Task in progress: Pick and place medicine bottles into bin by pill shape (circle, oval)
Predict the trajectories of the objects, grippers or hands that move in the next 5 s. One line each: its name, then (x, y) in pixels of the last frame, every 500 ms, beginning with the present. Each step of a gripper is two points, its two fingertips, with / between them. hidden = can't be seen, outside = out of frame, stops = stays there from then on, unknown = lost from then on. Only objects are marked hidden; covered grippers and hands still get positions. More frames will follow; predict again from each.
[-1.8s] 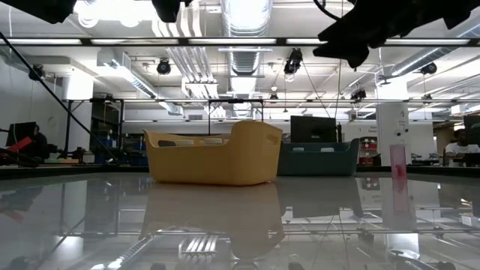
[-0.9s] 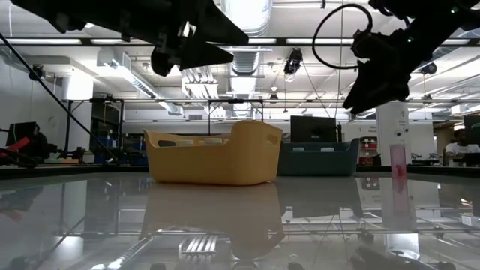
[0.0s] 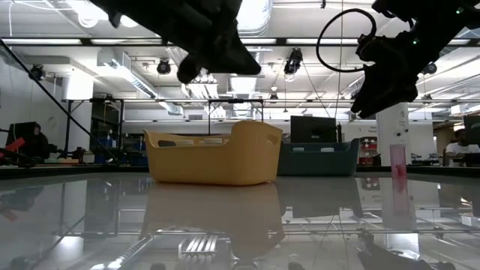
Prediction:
translucent pink pill bottle: (398, 161) (398, 161) (398, 161) (398, 161) (398, 161) (398, 161) (398, 161) (392, 154) (367, 123) (341, 91) (325, 72)
robot's left gripper: (256, 70)/(256, 70) (269, 120)/(269, 120) (264, 129)/(264, 129) (266, 139)/(266, 139) (268, 106)/(268, 106) (252, 56)/(252, 56) (247, 50)/(247, 50) (246, 49)/(247, 49) (247, 46)/(247, 46) (253, 34)/(253, 34) (274, 28)/(276, 24)
robot's right gripper: (353, 113)/(360, 118) (353, 113)/(360, 118) (353, 113)/(360, 118) (353, 113)/(360, 118) (358, 117)/(368, 123) (387, 137)/(401, 139) (388, 158)/(400, 156) (393, 158)/(398, 157) (385, 135)/(388, 137) (344, 81)/(340, 86) (328, 64)/(324, 70)

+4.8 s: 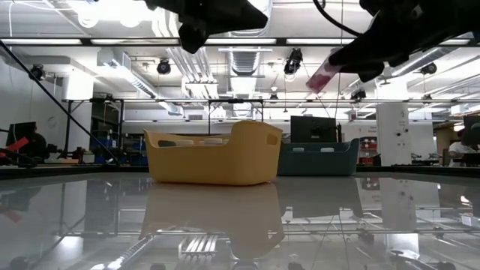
translucent pink pill bottle: (325, 72) (325, 72) (325, 72) (321, 60) (267, 58) (202, 70) (205, 74) (198, 73) (191, 73) (187, 72) (192, 70)
robot's left gripper: (262, 20)/(262, 20) (295, 58)/(305, 45) (318, 81)/(335, 68) (323, 77)/(328, 72) (278, 66)/(282, 63) (193, 82)/(193, 81) (198, 85)/(198, 86) (200, 87)/(199, 88) (193, 83)/(191, 83) (189, 80)/(187, 81) (197, 77)/(194, 77)
robot's right gripper: (328, 62)/(325, 68) (329, 61)/(325, 68) (329, 60)/(324, 67) (327, 53)/(322, 62) (312, 41)/(309, 54) (294, 66)/(298, 67) (296, 73)/(299, 75) (279, 71)/(283, 73) (252, 71)/(256, 73) (239, 79)/(243, 80) (239, 76)/(243, 77)

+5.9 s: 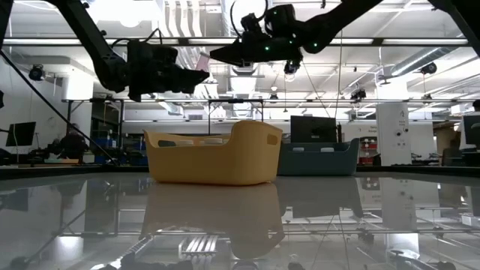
robot's left gripper: (206, 73)/(203, 73) (210, 73)/(207, 72) (212, 72)/(209, 71) (210, 72)/(205, 70) (202, 74)/(196, 71) (201, 68)/(195, 63) (198, 56)/(192, 51) (204, 40)/(195, 32) (191, 18)/(183, 8) (139, 28)/(134, 24) (114, 34)/(114, 34)
robot's right gripper: (210, 53)/(211, 55) (205, 52)/(205, 54) (203, 54)/(203, 55) (205, 52)/(205, 54) (197, 73)/(196, 77) (184, 119)/(184, 121) (185, 121)/(184, 125) (206, 101)/(203, 106) (252, 67)/(247, 73) (319, 31)/(308, 39) (363, 24)/(349, 33)

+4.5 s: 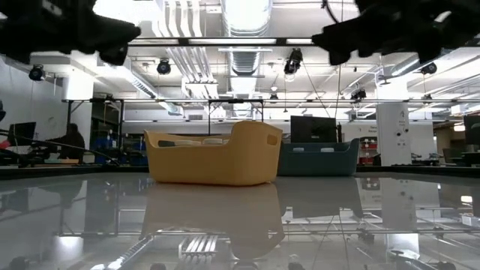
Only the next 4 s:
robot's left gripper: (139, 28)/(134, 24) (114, 34)/(114, 34) (111, 41)/(111, 41) (111, 44)/(111, 44) (113, 49)/(113, 49) stops
robot's right gripper: (319, 31)/(308, 39) (363, 24)/(349, 33) (384, 26)/(368, 35) (408, 16)/(389, 25) (402, 35)/(390, 42) (401, 45)/(390, 52) stops

